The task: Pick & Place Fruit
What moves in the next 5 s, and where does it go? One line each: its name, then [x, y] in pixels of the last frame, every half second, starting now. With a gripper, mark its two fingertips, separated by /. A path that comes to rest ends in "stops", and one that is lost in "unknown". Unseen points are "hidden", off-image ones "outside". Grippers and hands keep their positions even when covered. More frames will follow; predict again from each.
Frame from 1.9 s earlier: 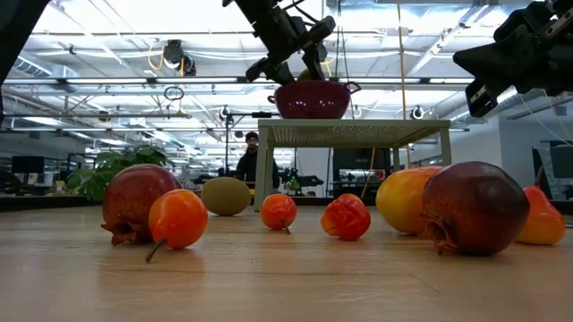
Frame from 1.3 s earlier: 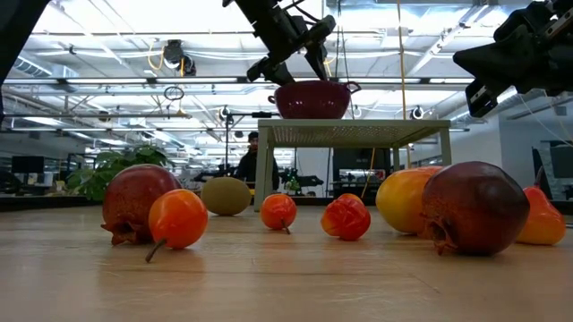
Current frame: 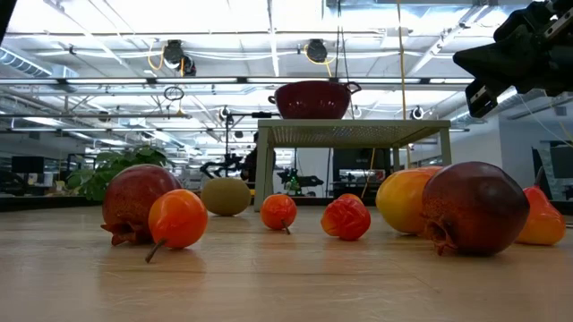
robot's left gripper: outside outside outside outside [212, 75]/[213, 74] [217, 129]/[217, 129] [210, 151]/[209, 151] [221, 154]/[217, 154] [239, 151]/[226, 154] [244, 150]/[231, 152] [245, 153]/[227, 152]
robot's right gripper: [463, 85]/[463, 86] [463, 85]/[463, 86] [463, 76]/[463, 77] [463, 74]/[463, 74] [463, 74]/[463, 75] [463, 74]/[463, 75] [463, 74]/[463, 74] [463, 71]/[463, 72] stops

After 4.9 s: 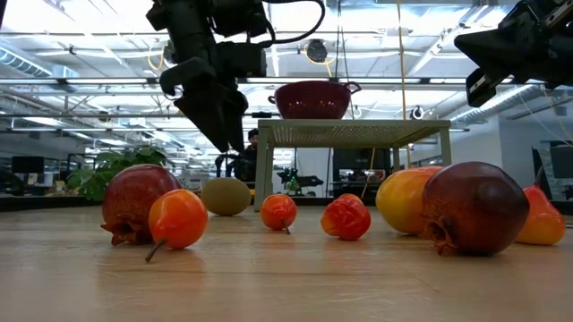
greenish-brown kiwi: [226, 196] [226, 196] [226, 196] [226, 196] [226, 196] [226, 196] [228, 189] [237, 163] [265, 101] [293, 39] [309, 38]
robot's left gripper: [244, 154]/[228, 153] [248, 156]/[233, 158] [246, 167]/[229, 173] [242, 195]/[223, 206] [233, 205]/[211, 218] [233, 203]/[212, 218] [229, 203]/[217, 213] [233, 170]/[225, 176] [248, 95]/[248, 91] [290, 39]/[305, 24] [305, 51]/[321, 36]

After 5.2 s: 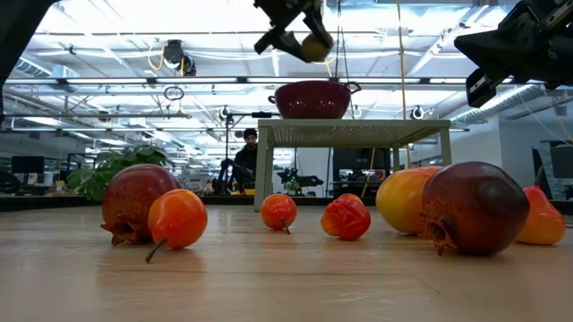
greenish-brown kiwi: [315, 47] [312, 70] [312, 75] [316, 83] [316, 84] [316, 85] hidden hidden hidden hidden hidden
robot's left gripper: [313, 61]/[329, 47] [306, 80]/[321, 75] [307, 85]/[320, 82] [311, 94]/[324, 92] [311, 96]/[324, 94] [310, 96]/[324, 94] [304, 83]/[321, 80] [285, 29]/[299, 19] [284, 17]/[288, 13] [290, 1]/[290, 0] [282, 37]/[282, 37]

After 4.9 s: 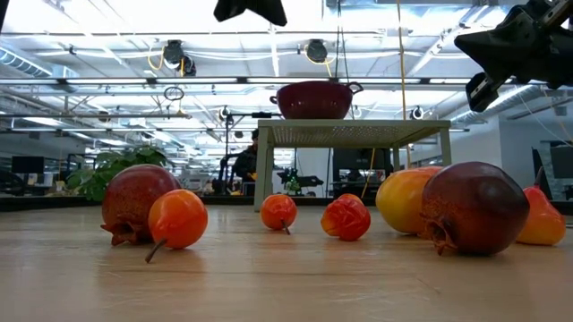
orange pear with long stem: [177, 219] [177, 219] [177, 219] [177, 219] [177, 219] [177, 219] [177, 219] [177, 219] [177, 219] [177, 219] [199, 222]
robot's left gripper: [285, 27]/[285, 27] [262, 47]/[262, 47] [214, 31]/[214, 31] [168, 67]/[168, 67] [178, 93]/[185, 91] [140, 137]/[200, 119] [111, 161]/[204, 142] [98, 192]/[192, 182] [84, 206]/[177, 202] [91, 217]/[183, 212] [106, 218]/[183, 211]

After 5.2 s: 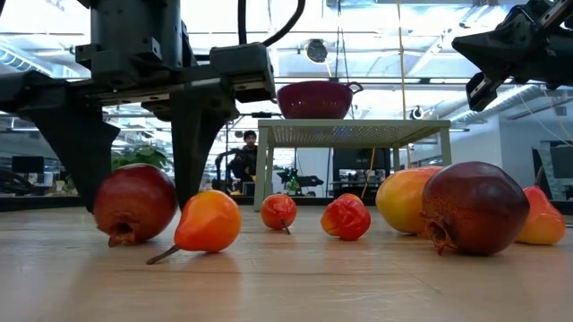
red pomegranate: [135, 204] [134, 204] [136, 204] [138, 196] [172, 154] [205, 112] [244, 77] [287, 47] [307, 35] [292, 47] [294, 61]
orange pear with long stem: [208, 223] [193, 221] [204, 223] stops
robot's left gripper: [104, 218]/[180, 211] [87, 236]/[168, 231] [94, 236]/[174, 230] [107, 235]/[163, 230] [107, 232]/[163, 228] [170, 173]/[218, 160] [253, 79]/[282, 58] [312, 53]/[333, 29] [307, 42]/[322, 23] [296, 59]/[308, 45] [296, 72]/[308, 59]
robot's right gripper: [461, 71]/[461, 71] [461, 71]/[460, 71] [457, 74]/[456, 74] [457, 74]/[456, 74] [457, 74]/[456, 74] [457, 74]/[456, 75] [456, 74]/[456, 75] [454, 76]/[454, 76] [450, 80]/[450, 81] stops

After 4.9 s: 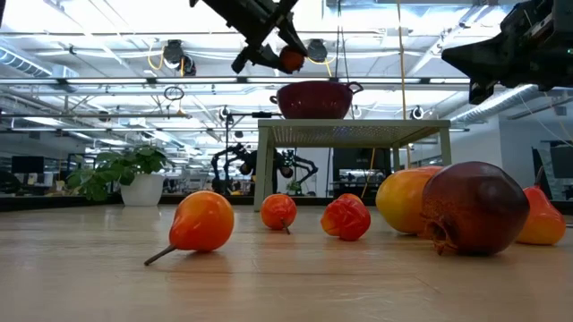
red pomegranate: [292, 58] [302, 74] [301, 80] [299, 81] hidden hidden hidden hidden hidden hidden hidden
robot's left gripper: [294, 68]/[307, 55] [303, 84]/[317, 75] [300, 91]/[314, 82] [298, 92]/[312, 84] [294, 94]/[315, 82] [288, 61]/[307, 44] [276, 51]/[290, 39] [292, 25]/[293, 23] [304, 12]/[305, 11] [318, 34]/[318, 33] [253, 32]/[253, 30]
robot's right gripper: [450, 80]/[450, 81] [450, 80]/[450, 80] [450, 80]/[450, 81] [450, 80]/[450, 80] [450, 80]/[450, 81] [450, 79]/[450, 80] [450, 79]/[450, 79] [450, 79]/[450, 79] [456, 74]/[455, 75] [460, 49]/[460, 49] [437, 54]/[436, 54]

